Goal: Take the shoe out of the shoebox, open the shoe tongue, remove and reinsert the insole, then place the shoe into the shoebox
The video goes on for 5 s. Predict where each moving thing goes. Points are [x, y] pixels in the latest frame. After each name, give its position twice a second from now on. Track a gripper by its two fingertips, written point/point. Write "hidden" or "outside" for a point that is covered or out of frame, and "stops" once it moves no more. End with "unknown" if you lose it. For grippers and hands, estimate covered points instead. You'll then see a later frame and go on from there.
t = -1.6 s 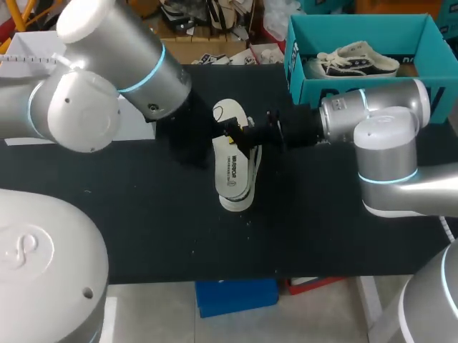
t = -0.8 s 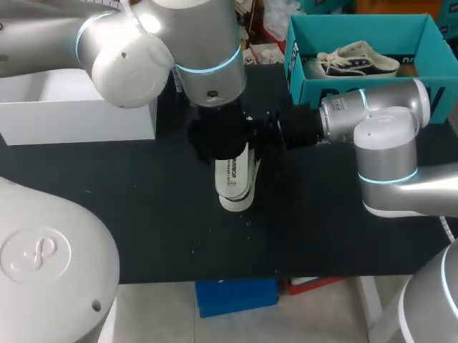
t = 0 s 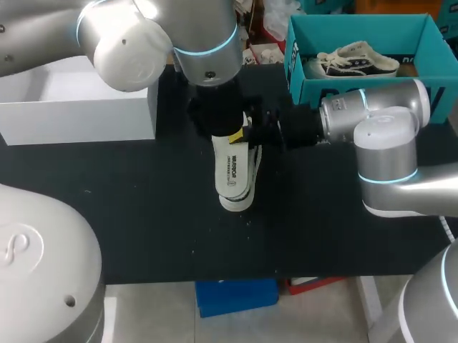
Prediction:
robot's left gripper: [255, 132]/[215, 138] [247, 105]/[210, 112] [244, 87]/[208, 95] [248, 86]/[212, 94] [253, 110]/[215, 117] [252, 139]/[212, 147] [250, 160]/[210, 168] [244, 157]/[206, 166] [231, 156]/[198, 168] [228, 151]/[201, 169] [208, 146]/[195, 169]

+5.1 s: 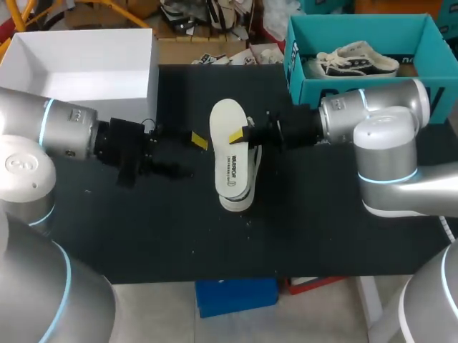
white insole: [230, 148] [230, 148] [230, 148] [230, 148] [230, 148] [231, 148] [229, 152] [216, 171] [196, 201] [186, 216] [195, 210]
robot's left gripper: [206, 148]/[195, 171] [204, 153]/[198, 176] [198, 148]/[199, 169] [217, 148]/[217, 158] [226, 147]/[226, 154] [229, 147]/[229, 150] [230, 149]/[230, 150] [216, 168]/[215, 169] [194, 199]/[194, 200] [184, 214]/[183, 216] [196, 205]/[194, 207]
robot's right gripper: [228, 141]/[228, 142] [228, 141]/[228, 142] [228, 141]/[228, 142] [228, 141]/[228, 142] [228, 141]/[228, 142] [228, 141]/[229, 142] [228, 138]/[230, 143] [236, 128]/[248, 150] [260, 138]/[277, 164] [285, 151]/[303, 179] [289, 153]/[306, 180]

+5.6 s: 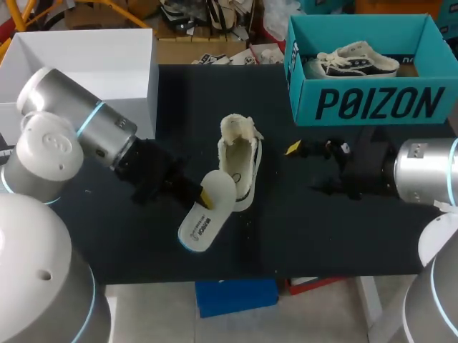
white insole: [208, 210] [219, 204] [228, 191] [232, 182] [237, 174] [237, 174] [237, 174] [237, 174] [238, 171] stops
robot's left gripper: [210, 207]/[209, 208] [220, 202]/[219, 203] [229, 189]/[227, 190] [235, 178]/[233, 179] [237, 169]/[236, 170] [246, 163]/[233, 173] [240, 173]/[231, 180] [234, 179]/[233, 180] [237, 175]/[235, 176] [238, 169]/[236, 170] [247, 165]/[227, 179]

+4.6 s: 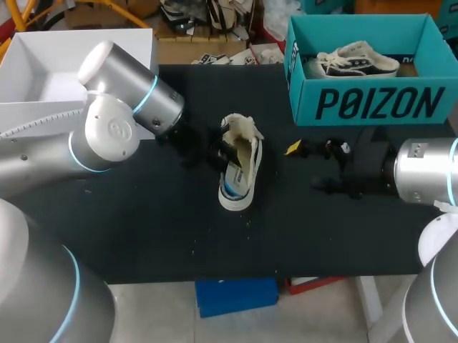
robot's left gripper: [241, 167]/[236, 170] [245, 167]/[225, 181] [235, 180]/[231, 183] [236, 178]/[234, 180] [238, 173]/[236, 174] [247, 170]/[232, 178] [232, 174]/[226, 175] [234, 186]/[234, 186] [238, 190]/[238, 190] [245, 189]/[245, 189] [239, 171]/[239, 171]

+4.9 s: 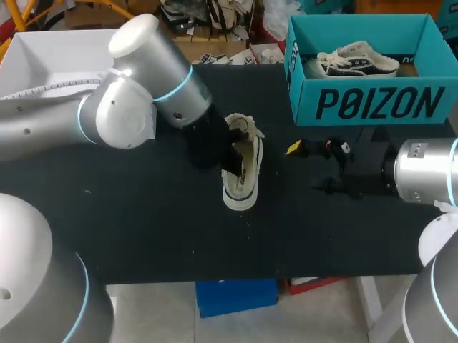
robot's left gripper: [243, 174]/[243, 174] [218, 161]/[218, 161] [209, 157]/[196, 165] [217, 148]/[192, 166] [213, 123]/[210, 129] [216, 106]/[216, 106] [237, 116]/[237, 116] [238, 130]/[238, 130] [227, 124]/[227, 124] [247, 125]/[247, 125] [243, 147]/[243, 147]

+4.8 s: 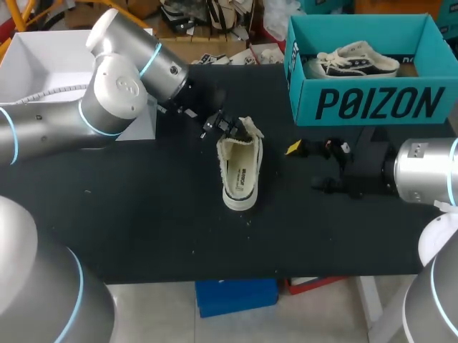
robot's left gripper: [248, 137]/[248, 137] [246, 150]/[246, 150] [249, 138]/[249, 138] [224, 130]/[223, 132] [216, 121]/[206, 144] [218, 119]/[205, 147] [217, 119]/[205, 147] [222, 116]/[204, 144] [220, 122]/[193, 145] [230, 143]/[207, 151] [234, 153]/[217, 155]

